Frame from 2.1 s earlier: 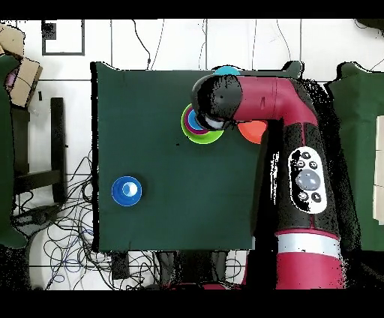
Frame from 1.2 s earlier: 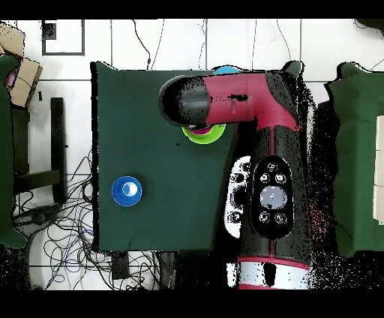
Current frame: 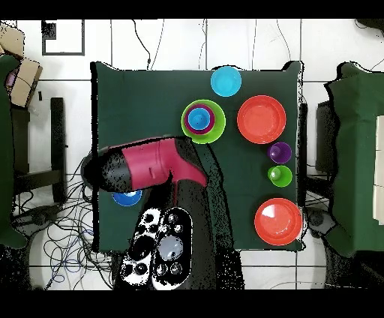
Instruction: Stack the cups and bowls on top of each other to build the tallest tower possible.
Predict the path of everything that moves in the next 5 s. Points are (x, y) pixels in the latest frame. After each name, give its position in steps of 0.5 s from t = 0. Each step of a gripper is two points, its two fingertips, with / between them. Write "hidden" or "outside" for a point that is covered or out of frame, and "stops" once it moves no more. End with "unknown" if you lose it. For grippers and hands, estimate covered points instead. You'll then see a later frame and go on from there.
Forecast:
gripper: (166, 144)/(178, 147) (156, 158)/(169, 162) (170, 158)/(182, 161) (150, 170)/(161, 173) (125, 168)/(136, 172) (138, 156)/(149, 161) (162, 158)/(172, 165) (141, 169)/(152, 175) (127, 179)/(138, 184) (137, 177)/(149, 183) (145, 178)/(156, 184)

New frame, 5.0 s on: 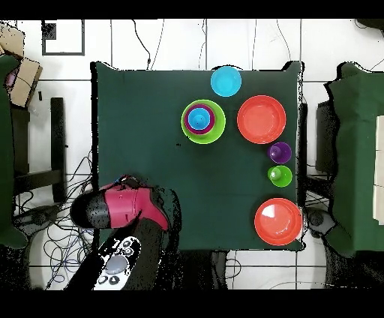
gripper: (146, 179)/(156, 184) (153, 186)/(163, 191) (158, 191)/(168, 195) (160, 179)/(170, 185) (152, 169)/(163, 176) (131, 166)/(142, 173) (127, 170)/(139, 175) (150, 167)/(160, 173) (156, 172)/(166, 178) (150, 175)/(160, 181) (148, 178)/(158, 184)

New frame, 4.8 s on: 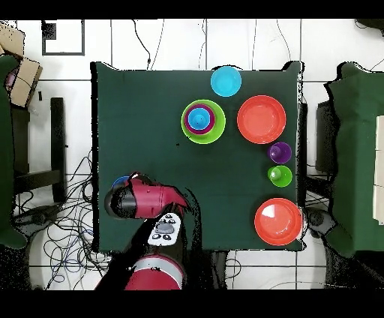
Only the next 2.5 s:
dark blue cup: (127, 191) (127, 191) (128, 189) (138, 185) (135, 186) (128, 189)
gripper: (149, 177)/(159, 183) (142, 179)/(152, 185) (125, 188)/(135, 192) (147, 183)/(156, 188) (169, 184)/(178, 189) (167, 183)/(177, 188)

